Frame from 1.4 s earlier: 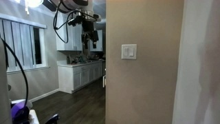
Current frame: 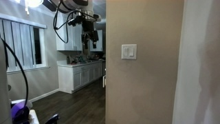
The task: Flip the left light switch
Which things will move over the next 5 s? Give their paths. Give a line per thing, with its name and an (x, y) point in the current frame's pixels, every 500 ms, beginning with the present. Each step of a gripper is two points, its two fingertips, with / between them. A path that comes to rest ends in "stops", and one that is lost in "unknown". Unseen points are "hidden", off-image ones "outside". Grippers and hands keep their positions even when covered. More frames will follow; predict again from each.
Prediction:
gripper: (95, 48)/(87, 49) (94, 49)/(89, 50) (106, 50)/(105, 49) (115, 50)/(115, 50) (120, 49)/(120, 49) (123, 50)/(123, 50) (124, 52)/(124, 52) (124, 51)/(125, 51) (125, 51)/(125, 51) (127, 50)/(127, 50) (127, 51)/(127, 51)

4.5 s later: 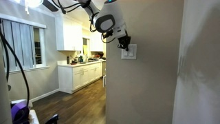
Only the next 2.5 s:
gripper: (127, 51)/(127, 50) (127, 51)/(127, 51) (127, 54)/(127, 54) (124, 55)/(124, 55) (123, 55)/(124, 54) (122, 56)/(124, 54)

